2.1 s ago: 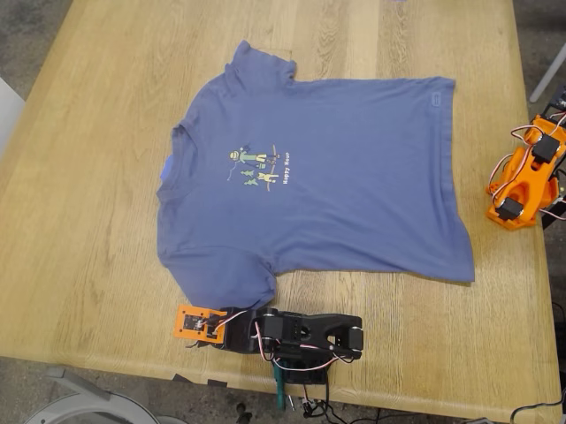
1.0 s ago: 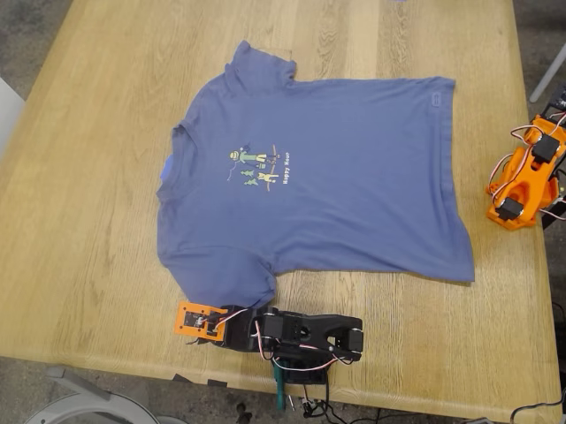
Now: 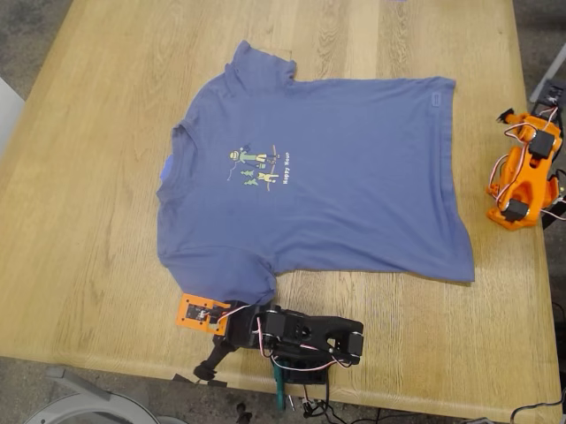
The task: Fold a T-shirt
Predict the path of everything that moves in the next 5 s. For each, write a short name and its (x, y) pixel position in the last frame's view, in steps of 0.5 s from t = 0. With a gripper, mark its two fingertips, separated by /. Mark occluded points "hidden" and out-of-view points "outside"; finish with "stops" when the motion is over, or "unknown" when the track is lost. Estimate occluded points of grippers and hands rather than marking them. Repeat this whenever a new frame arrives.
left gripper: (200, 377)/(195, 323) (195, 344)/(200, 292) (190, 306)/(206, 259) (180, 262)/(203, 228) (166, 242)/(190, 214) (151, 229)/(180, 205) (145, 224)/(174, 204) (154, 219)/(175, 206) (168, 213)/(172, 208) (172, 209)/(176, 207) (190, 200)/(194, 197)
right gripper: (500, 117)/(537, 115) (474, 132)/(497, 117) (442, 150)/(451, 125) (385, 176)/(384, 149) (340, 189)/(337, 162) (323, 211)/(320, 185) (324, 227)/(320, 201) (326, 223)/(324, 197) (324, 223)/(324, 199) (316, 233)/(320, 207) (321, 234)/(319, 226)

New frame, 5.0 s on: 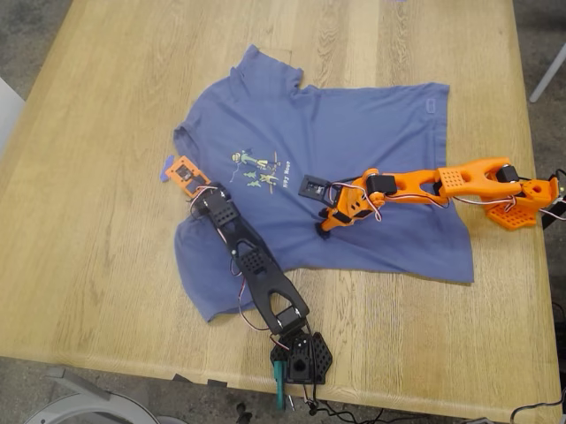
blue T-shirt: (312, 184) (316, 184) (327, 173) (338, 161) (348, 151) (356, 143) (356, 141) (355, 141) (354, 141) (354, 141) (344, 135)
left gripper: (190, 200)/(194, 197) (204, 184)/(208, 181) (245, 163)/(249, 161) (287, 142)/(291, 141) (335, 130)/(340, 131) (395, 134)/(400, 136) (417, 158)/(424, 162) (413, 162)/(427, 173) (409, 165)/(430, 185) (405, 169)/(433, 196) (387, 160)/(406, 177)
right gripper: (321, 234)/(319, 226) (324, 229)/(322, 223) (329, 195)/(327, 189) (334, 161)/(332, 155) (338, 129)/(337, 124) (342, 101)/(341, 95) (346, 97)/(345, 92) (349, 97)/(348, 91) (352, 96)/(350, 91) (355, 95)/(353, 90) (353, 88)/(352, 83)

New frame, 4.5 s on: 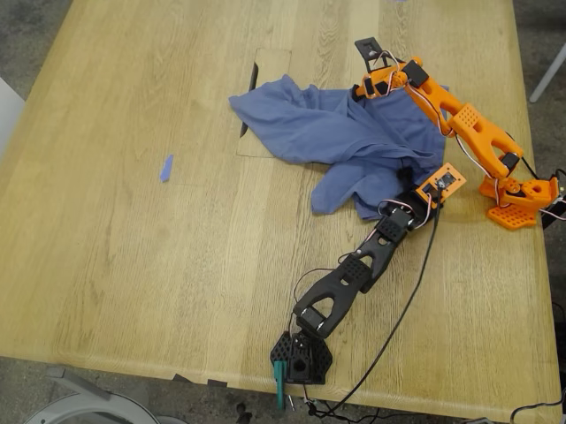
blue T-shirt: (354, 141) (344, 135) (335, 129) (338, 120) (351, 111) (363, 101) (382, 114) (405, 142) (426, 169) (419, 205) (402, 213)
left gripper: (405, 169)/(433, 196) (387, 160)/(406, 177) (368, 150)/(378, 158) (353, 136)/(360, 140) (341, 119)/(347, 122) (329, 102)/(335, 104) (336, 116)/(342, 118) (361, 149)/(367, 152) (396, 181)/(401, 185) (391, 207)/(396, 211) (353, 200)/(358, 203)
right gripper: (355, 95)/(353, 90) (353, 88)/(352, 83) (352, 81)/(351, 76) (365, 63)/(364, 59) (387, 38)/(388, 34) (410, 12)/(412, 10) (453, 14)/(454, 11) (501, 36)/(503, 30) (513, 65)/(513, 59) (485, 100)/(485, 95) (440, 116)/(440, 111)

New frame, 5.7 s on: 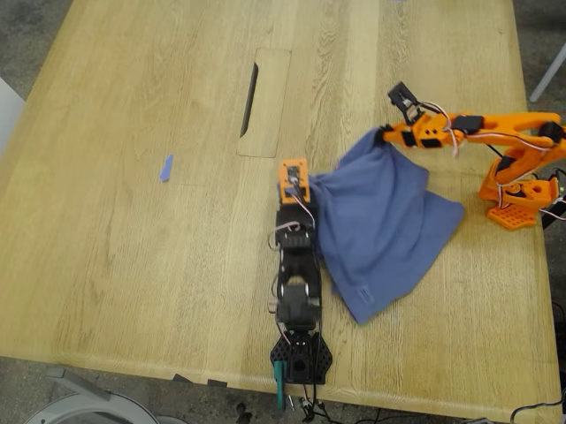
blue T-shirt: (378, 224) (361, 200) (343, 177) (340, 169) (348, 180) (353, 196) (356, 204) (357, 208) (359, 213) stops
left gripper: (300, 191)/(304, 191) (281, 173)/(285, 173) (262, 155)/(267, 155) (269, 153)/(274, 153) (299, 174)/(304, 175) (330, 212)/(334, 213) (348, 238)/(354, 242) (355, 252)/(366, 261) (363, 267)/(377, 281) (364, 259)/(375, 270) (359, 240)/(366, 247)
right gripper: (376, 139)/(376, 133) (358, 114)/(359, 109) (341, 90)/(341, 85) (348, 86)/(349, 80) (373, 102)/(374, 96) (397, 132)/(397, 126) (415, 160)/(415, 152) (428, 182)/(428, 166) (440, 203)/(440, 181) (438, 191)/(441, 171) (423, 174)/(427, 160)

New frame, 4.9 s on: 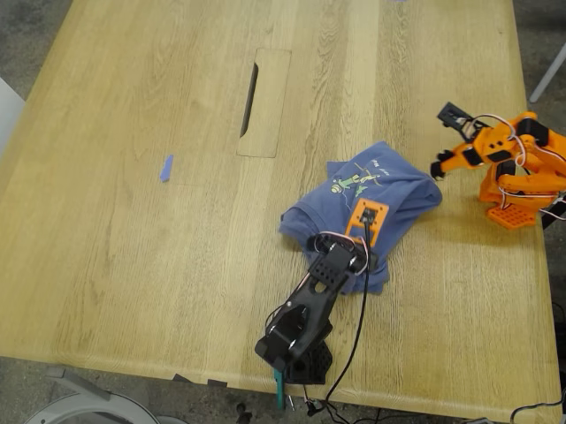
left gripper: (363, 248)/(371, 256) (341, 207)/(346, 208) (325, 205)/(329, 205) (328, 201)/(332, 202) (343, 196)/(347, 198) (358, 192)/(363, 193) (347, 208)/(351, 209) (313, 207)/(318, 206) (277, 227)/(281, 225) (243, 265)/(245, 262) (209, 303)/(210, 298)
right gripper: (433, 174)/(439, 158) (382, 172)/(381, 167) (378, 195)/(377, 190) (372, 199)/(371, 193) (364, 190)/(363, 185) (356, 181)/(355, 176) (375, 200)/(373, 194) (394, 201)/(392, 196) (427, 184)/(426, 180) (470, 159)/(472, 157) (514, 133)/(518, 134)

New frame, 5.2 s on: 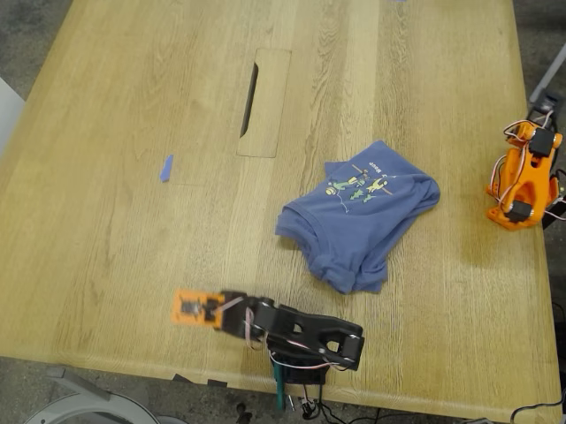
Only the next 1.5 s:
left gripper: (195, 318)/(196, 313) (200, 330)/(201, 324) (206, 341)/(205, 336) (210, 351)/(209, 345)

